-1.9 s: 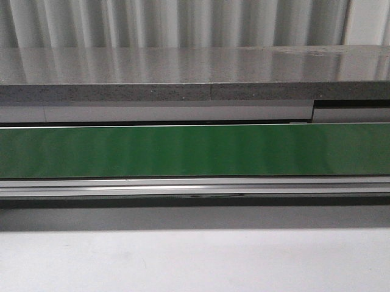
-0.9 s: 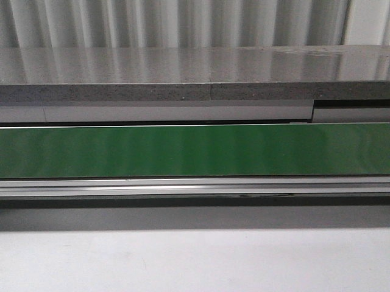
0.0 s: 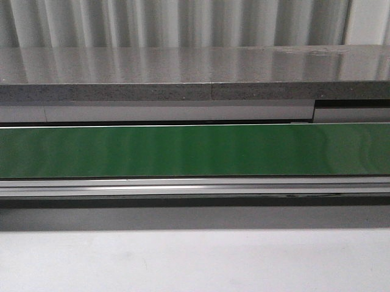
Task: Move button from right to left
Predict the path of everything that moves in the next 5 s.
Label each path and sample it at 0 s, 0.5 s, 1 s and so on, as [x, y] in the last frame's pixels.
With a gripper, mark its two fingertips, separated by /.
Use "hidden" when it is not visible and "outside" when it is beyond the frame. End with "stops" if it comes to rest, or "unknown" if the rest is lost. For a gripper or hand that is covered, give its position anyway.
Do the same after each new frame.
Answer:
yellow-capped push button: hidden hidden hidden hidden hidden hidden hidden hidden [384, 127] [375, 131] [360, 135]

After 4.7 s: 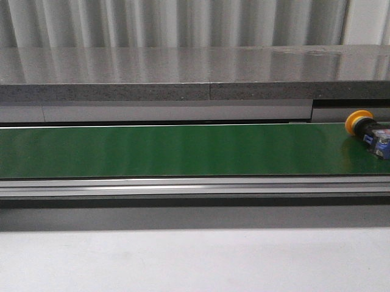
yellow-capped push button: [371, 134] [353, 135] [332, 136] [308, 136] [285, 137] [265, 137] [243, 137] [221, 137] [200, 138] [178, 138] [166, 138]
robot's left gripper: outside outside outside outside outside outside outside outside/[17, 65] [99, 91]/[137, 86] [154, 144]/[191, 135] [161, 166]/[191, 159]

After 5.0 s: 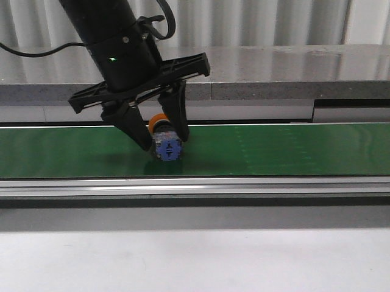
yellow-capped push button: [166, 138] [122, 105] [32, 81] hidden hidden hidden hidden hidden hidden hidden hidden
robot's left gripper: [161, 166]/[191, 159] [160, 149]/[183, 144] [17, 102]/[42, 101] outside outside outside outside outside outside outside outside

